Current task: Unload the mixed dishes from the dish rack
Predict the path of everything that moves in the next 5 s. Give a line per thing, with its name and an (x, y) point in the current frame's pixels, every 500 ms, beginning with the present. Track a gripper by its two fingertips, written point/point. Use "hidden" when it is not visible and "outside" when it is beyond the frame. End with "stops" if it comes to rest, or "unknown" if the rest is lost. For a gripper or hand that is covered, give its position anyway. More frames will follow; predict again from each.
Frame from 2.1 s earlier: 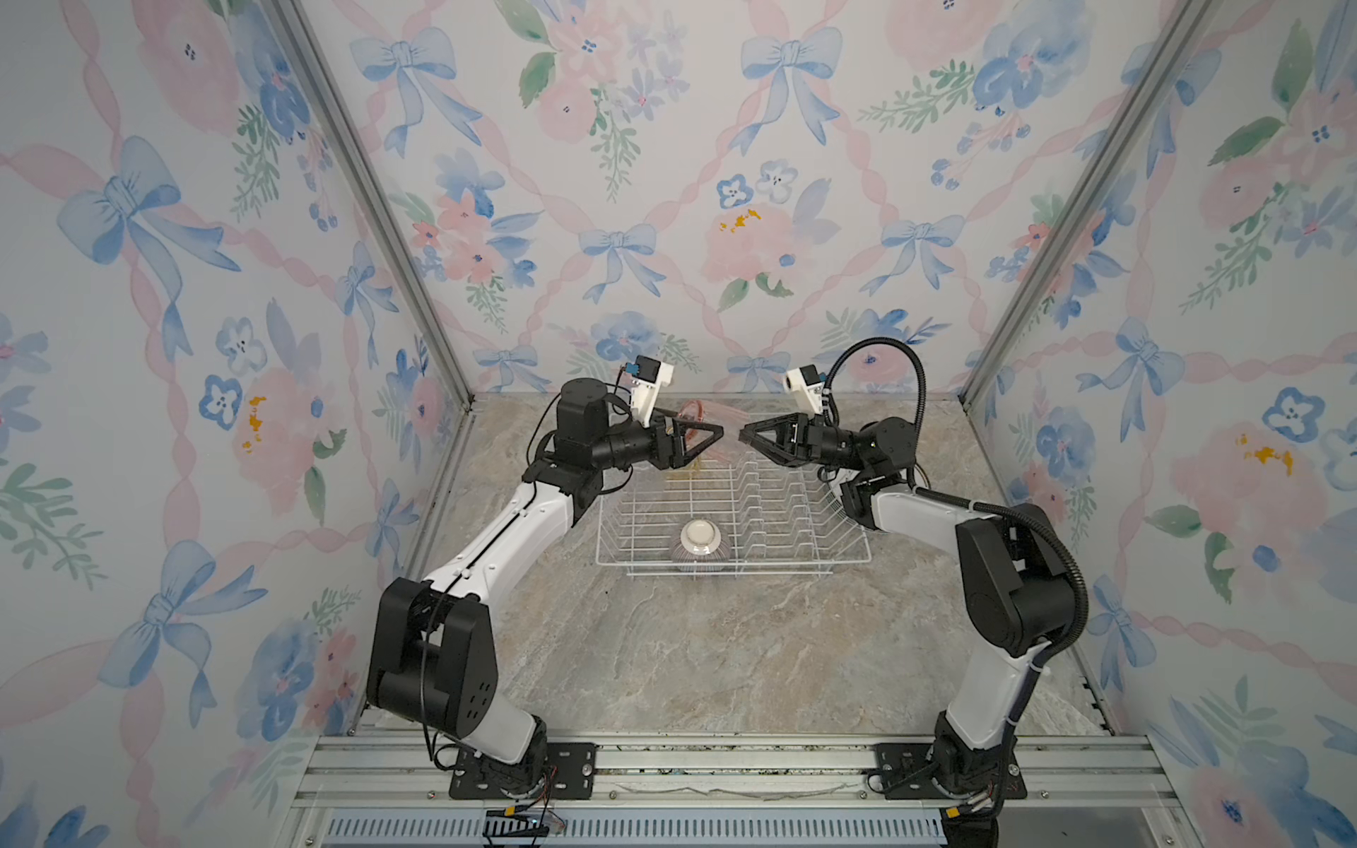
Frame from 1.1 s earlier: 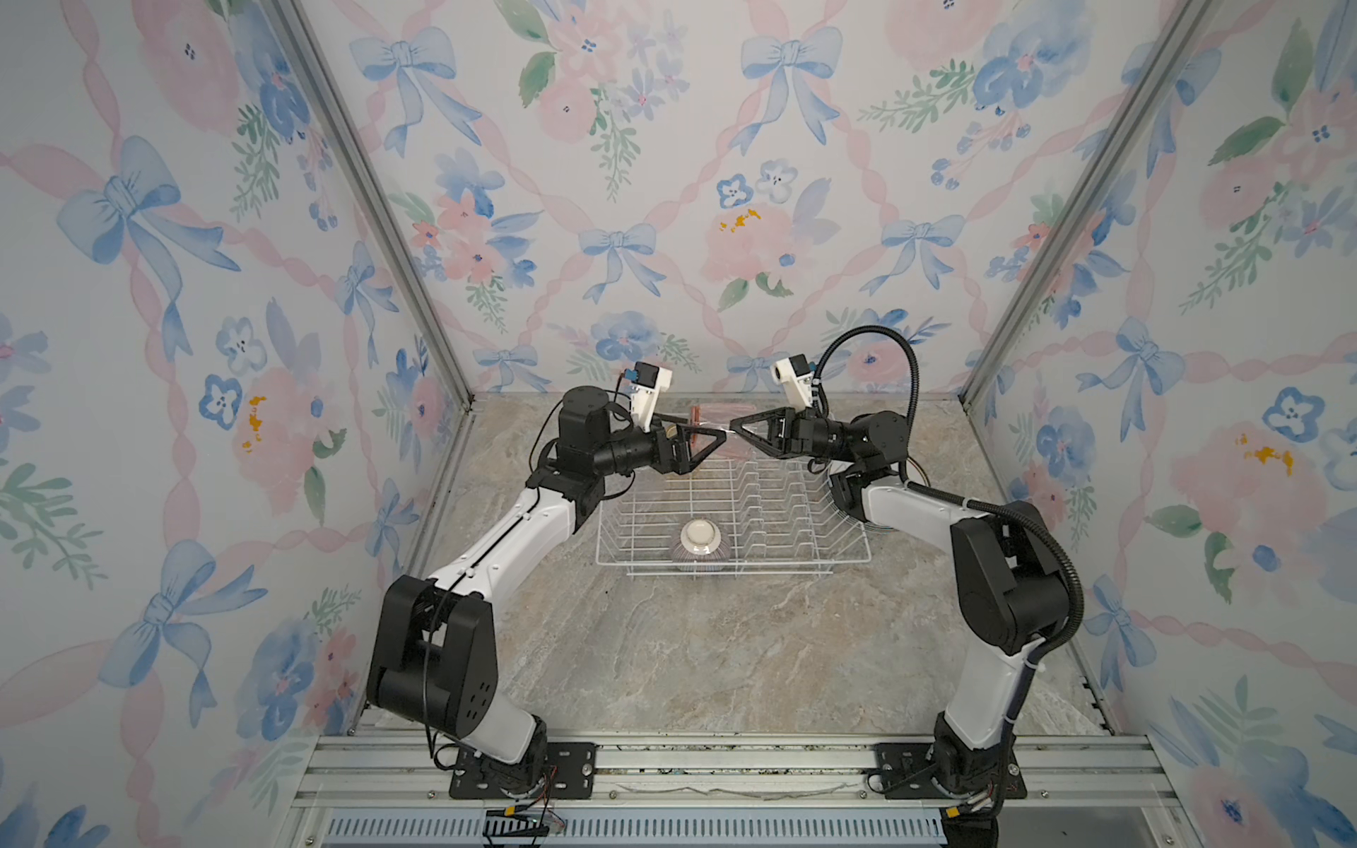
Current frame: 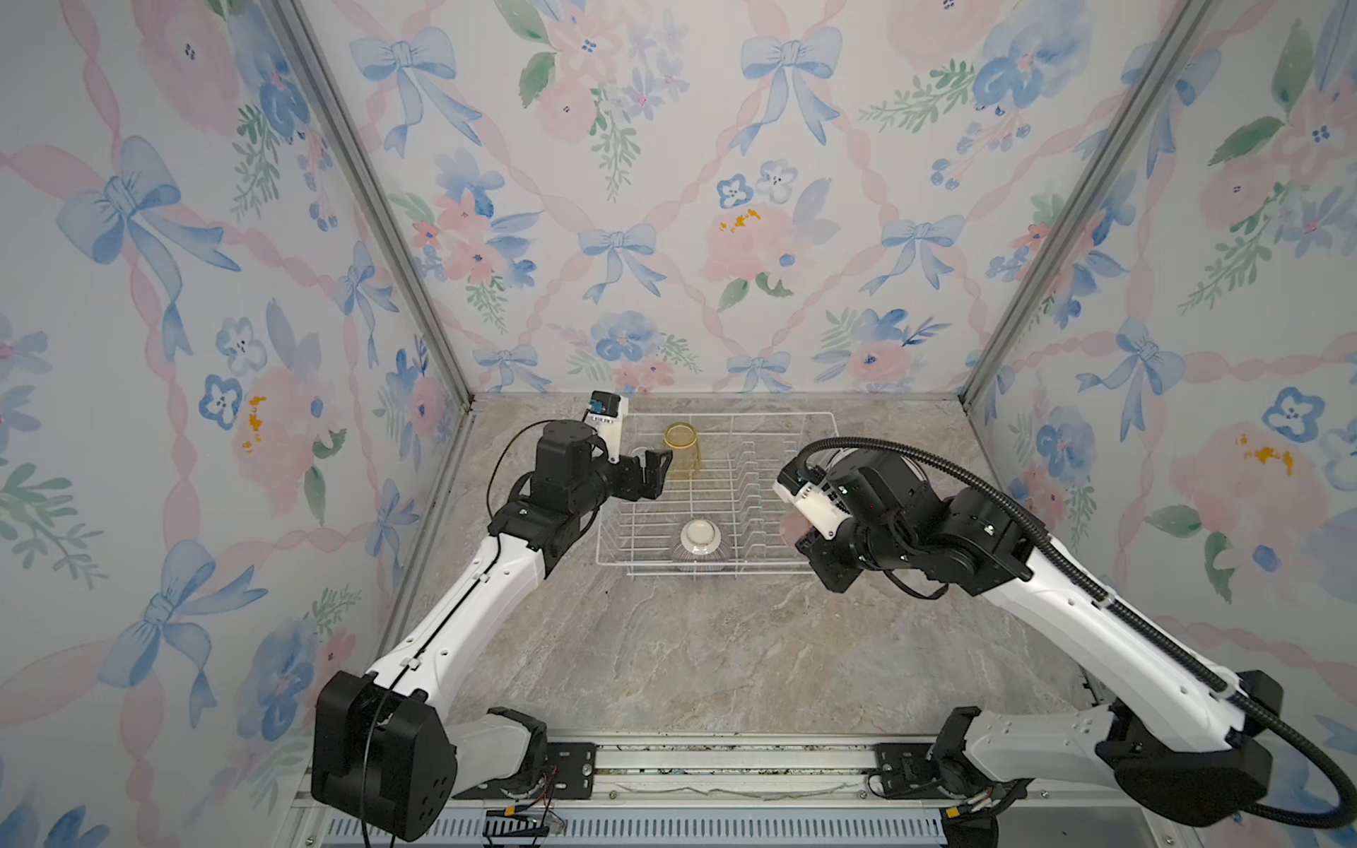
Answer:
pink translucent cup: (804, 528) hidden hidden hidden hidden hidden (782, 608) stops
robot's right gripper: (800, 547)/(801, 544) (803, 650)/(805, 648) (772, 654)/(774, 652) (766, 636)/(767, 634) (763, 632)/(769, 624) (757, 629)/(772, 608) (779, 564)/(805, 538) (791, 542)/(819, 520) stops

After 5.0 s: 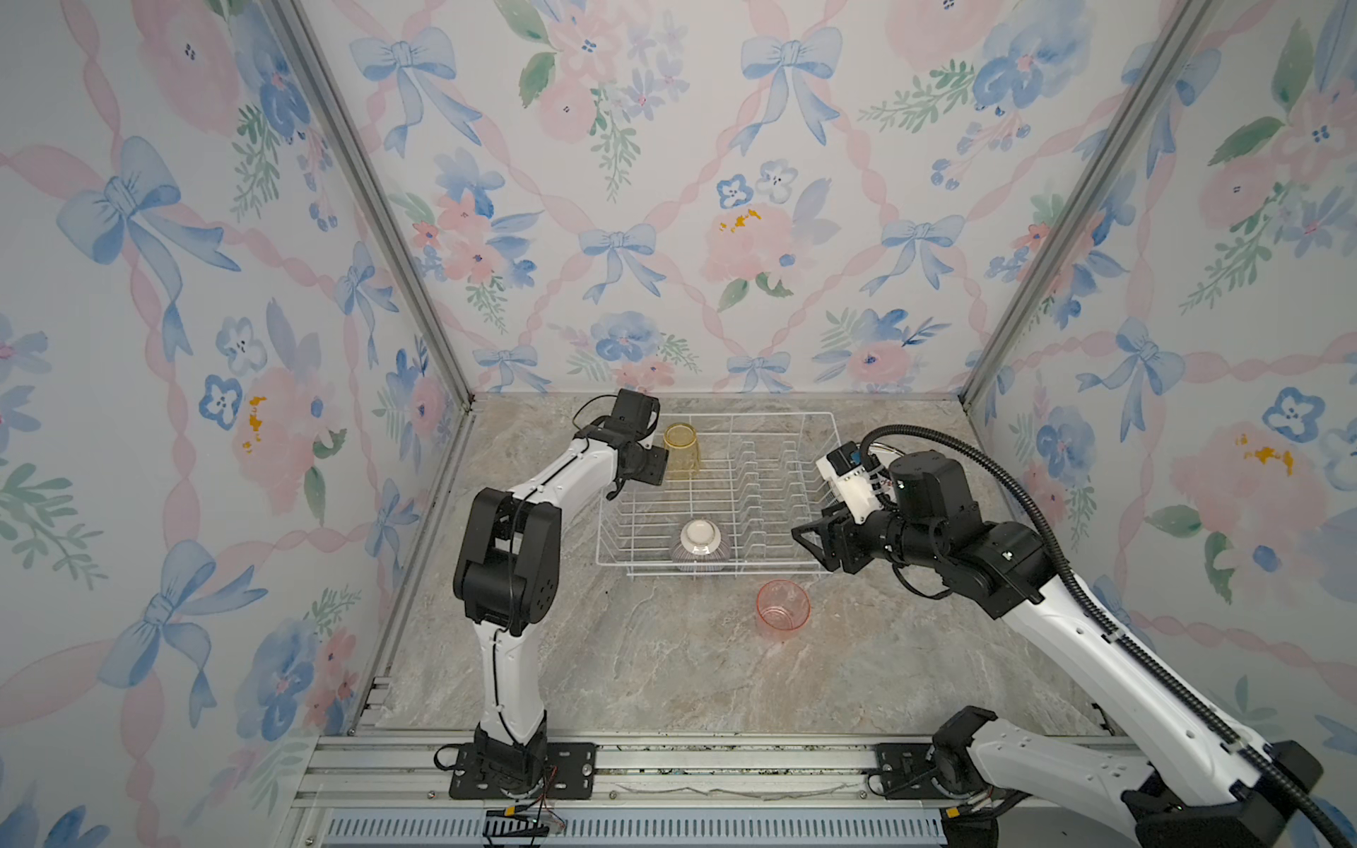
clear cup: hidden hidden (681, 464) (710, 450) (733, 438) (747, 431) (754, 427) (758, 428) (772, 430) hidden hidden
robot's left gripper: (629, 462)/(660, 469) (633, 463)/(664, 471) (657, 450)/(686, 458) (688, 432)/(713, 441) (716, 421)/(736, 432) (725, 421)/(742, 431) (739, 422)/(753, 432) (739, 420)/(760, 433) (676, 408)/(719, 422) (616, 425)/(669, 432) (595, 425)/(649, 429)
robot's right gripper: (794, 532)/(822, 514) (788, 533)/(816, 516) (764, 519)/(783, 507) (760, 501)/(771, 495) (753, 481)/(759, 479) (760, 458)/(764, 457) (754, 446)/(755, 445) (751, 447)/(751, 447) (771, 461)/(772, 460) (760, 582)/(761, 579) (725, 637)/(726, 634)

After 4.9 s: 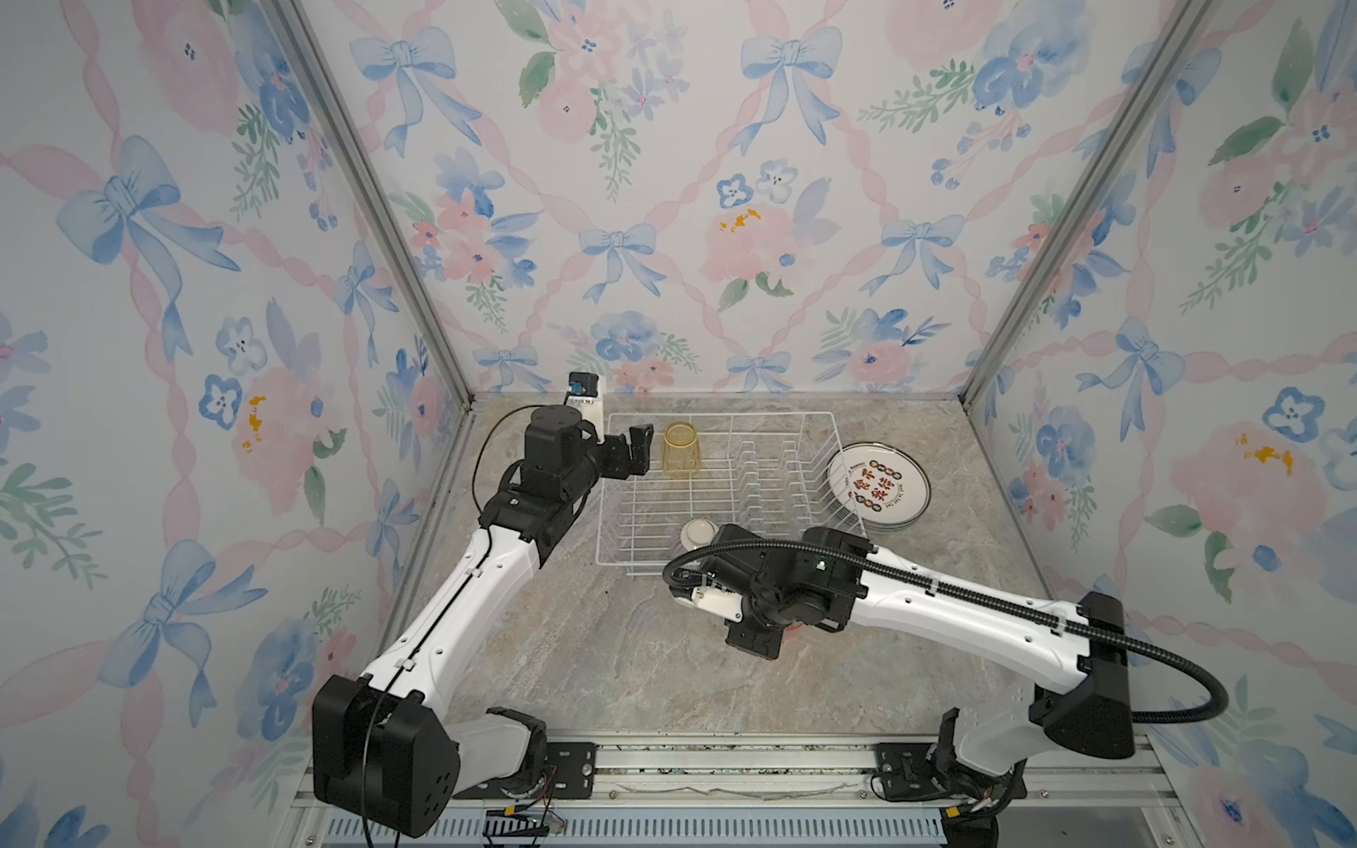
robot's left gripper: (596, 425)/(650, 429) (590, 424)/(645, 428) (588, 423)/(643, 428) (590, 426)/(644, 431) (593, 428)/(646, 433) (594, 429)/(647, 434) (595, 430)/(648, 436) (604, 444)/(655, 449) (638, 438)/(688, 448) (651, 432)/(698, 441) (659, 439)/(704, 448)
robot's right gripper: (734, 628)/(735, 625) (720, 645)/(720, 642) (726, 644)/(726, 641) (732, 633)/(732, 630) (733, 636)/(734, 633) (730, 637)/(732, 624) (727, 626)/(732, 605) (741, 600)/(748, 577) (769, 520)/(792, 500) (780, 501)/(804, 487) (781, 492)/(804, 479)

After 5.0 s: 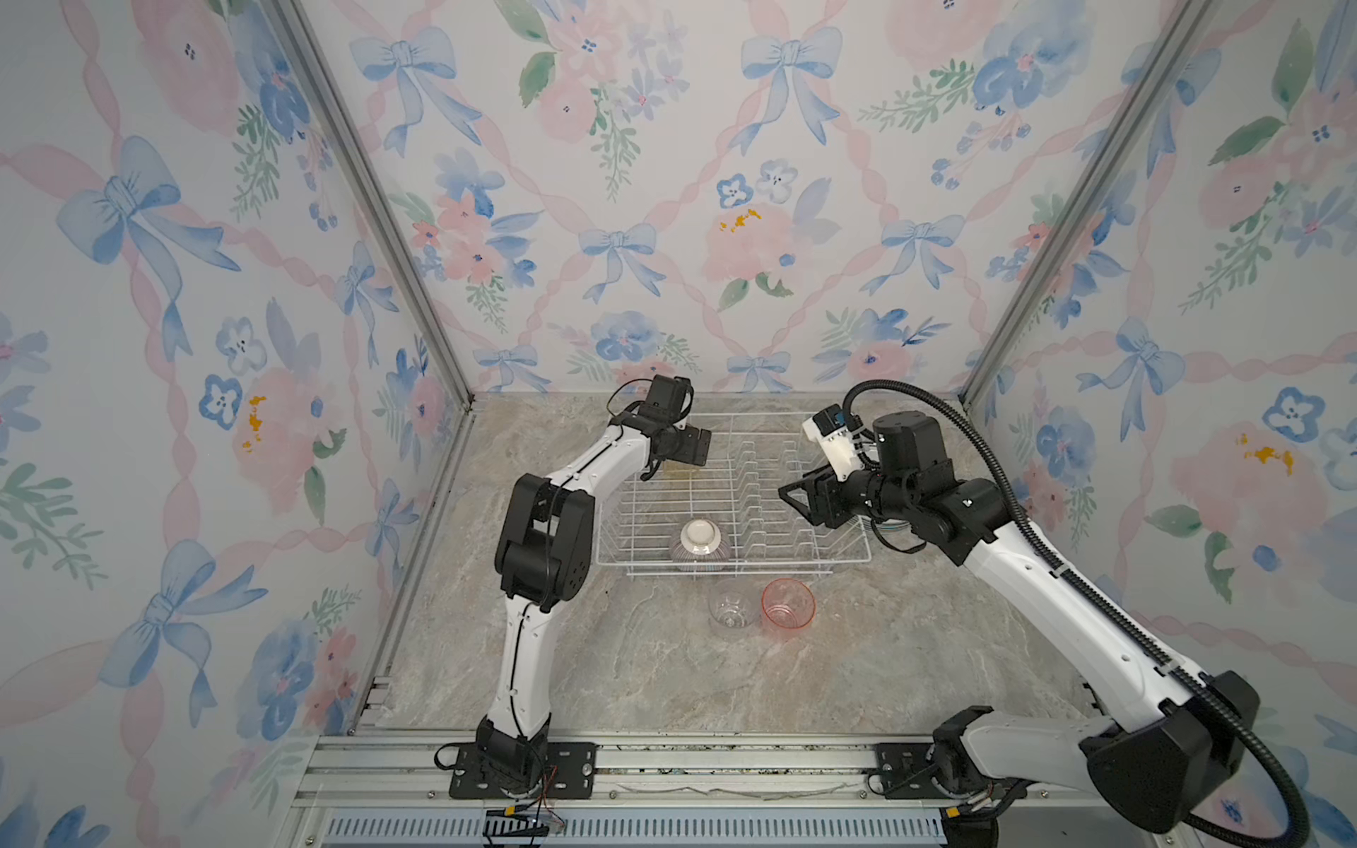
yellow translucent cup: (681, 449) (681, 449) (683, 452) (702, 443) (727, 426) (741, 417) (754, 409) (758, 407) (764, 413) (790, 425) (845, 518)
robot's left gripper: (659, 439)/(704, 448) (665, 442)/(698, 450) (669, 443)/(700, 450) (683, 430)/(712, 435) (710, 418)/(733, 423) (730, 402)/(748, 408) (739, 402)/(754, 407) (746, 401)/(761, 407) (749, 402)/(767, 406) (704, 398)/(737, 407) (656, 429)/(703, 438)
robot's right gripper: (781, 492)/(804, 479) (782, 489)/(804, 477) (776, 490)/(797, 481) (772, 484)/(786, 482) (769, 467)/(775, 469) (769, 445)/(769, 449) (769, 434)/(768, 438) (770, 420)/(768, 422) (768, 413)/(768, 413) (781, 424)/(782, 424) (840, 544)/(842, 543)

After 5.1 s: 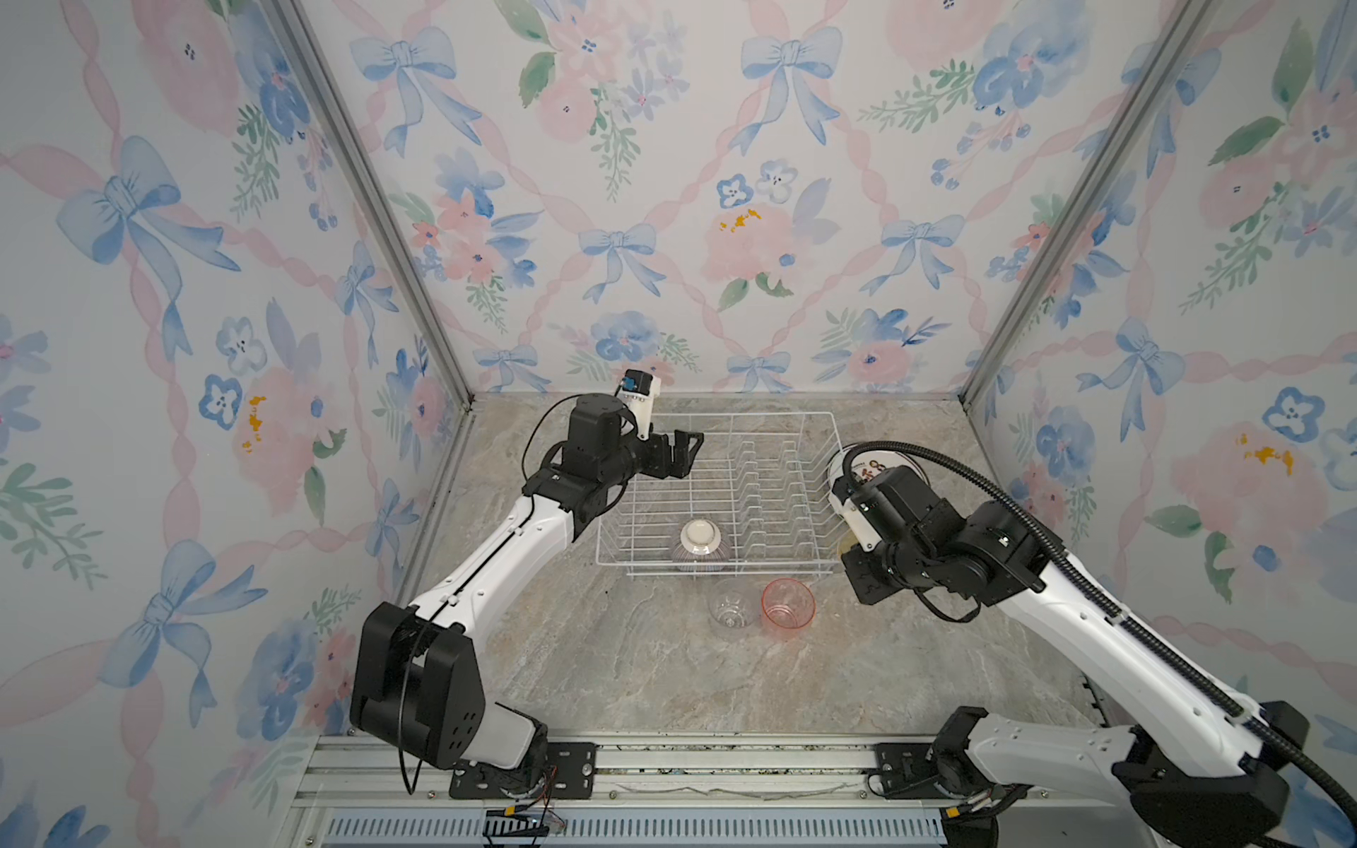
yellow translucent cup: (857, 547) (871, 605) (856, 616) (848, 613) stops
robot's left gripper: (653, 428)/(701, 438) (649, 427)/(697, 438) (650, 430)/(698, 440) (648, 429)/(696, 440) (647, 430)/(695, 440) (647, 439)/(695, 449) (678, 488)/(725, 509) (682, 520)/(717, 538) (688, 527)/(714, 540) (689, 525)/(713, 537) (677, 516)/(697, 525)
robot's right gripper: (852, 566)/(854, 565) (855, 626)/(856, 625) (828, 626)/(830, 625) (823, 627)/(824, 626) (817, 628)/(828, 622) (812, 619)/(835, 609) (823, 566)/(852, 555) (799, 536)/(825, 526) (803, 523)/(829, 514) stops

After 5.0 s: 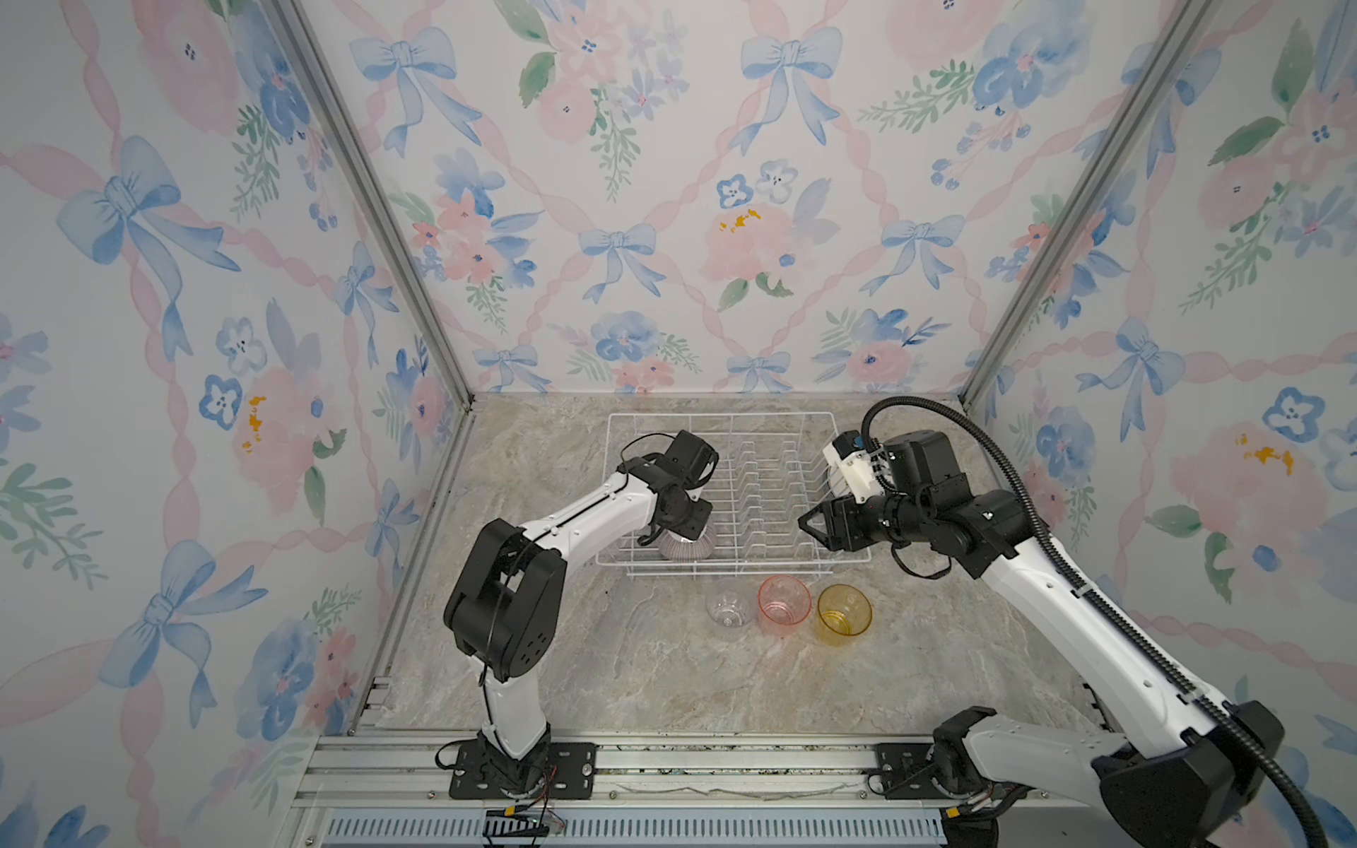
small pale ceramic bowl: (685, 538) (676, 534) (674, 532) (677, 530) (678, 526) (691, 509) (700, 494) (704, 484) (702, 472) (686, 457) (680, 464)
robot's left gripper: (677, 516)/(697, 525) (665, 505)/(701, 522) (668, 508)/(690, 518) (668, 508)/(686, 516) (667, 506)/(685, 512) (678, 492)/(696, 497) (687, 484)/(702, 487) (694, 475)/(708, 477) (699, 465)/(712, 467) (703, 466)/(709, 467) (686, 464)/(711, 468)
robot's right gripper: (801, 522)/(827, 514) (797, 523)/(823, 516) (789, 524)/(813, 517) (751, 523)/(770, 519) (725, 523)/(741, 524) (716, 530)/(731, 532) (711, 516)/(724, 520) (715, 497)/(723, 502) (719, 477)/(721, 479) stops

